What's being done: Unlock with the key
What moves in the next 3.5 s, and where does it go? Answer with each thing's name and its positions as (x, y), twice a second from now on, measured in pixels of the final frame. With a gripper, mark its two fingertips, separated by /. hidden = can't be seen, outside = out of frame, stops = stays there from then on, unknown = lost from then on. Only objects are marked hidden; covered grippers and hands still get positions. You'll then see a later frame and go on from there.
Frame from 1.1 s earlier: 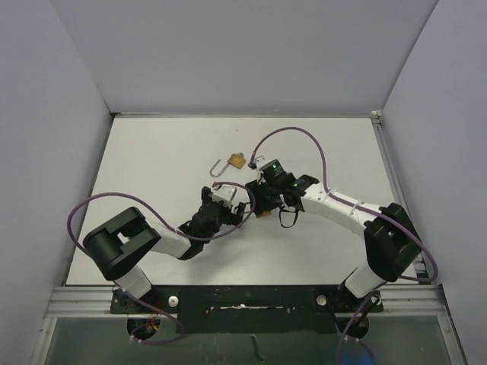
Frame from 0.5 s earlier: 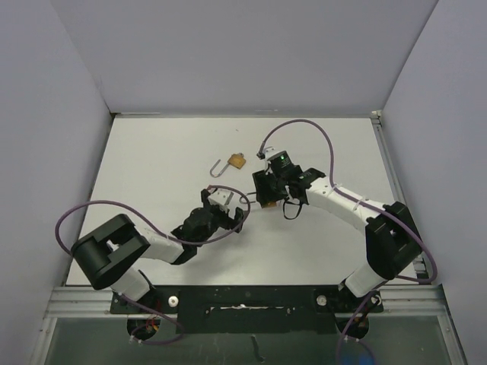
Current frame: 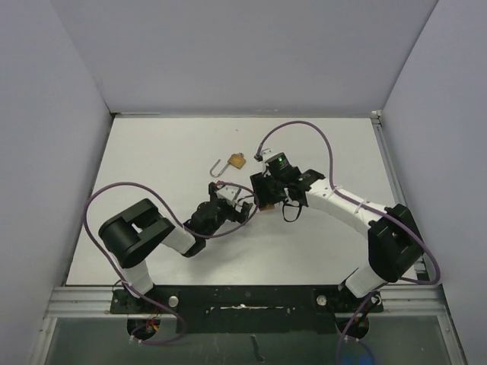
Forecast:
brass padlock with steel shackle: (260, 202) (262, 201) (264, 193) (265, 184) (267, 180) (273, 173) stops
robot's left gripper: (230, 190)/(252, 203) (228, 182)/(250, 194) (225, 190)/(247, 202) (210, 193)/(234, 202) (190, 195)/(217, 201) (192, 204)/(218, 210) (192, 203)/(218, 210) (177, 198)/(205, 200)
robot's right gripper: (257, 201)/(270, 196) (256, 200)/(270, 195) (260, 194)/(273, 189) (264, 182)/(277, 179) (265, 182)/(278, 179) (270, 173)/(283, 172) (269, 169)/(293, 167) (309, 164)/(335, 170)

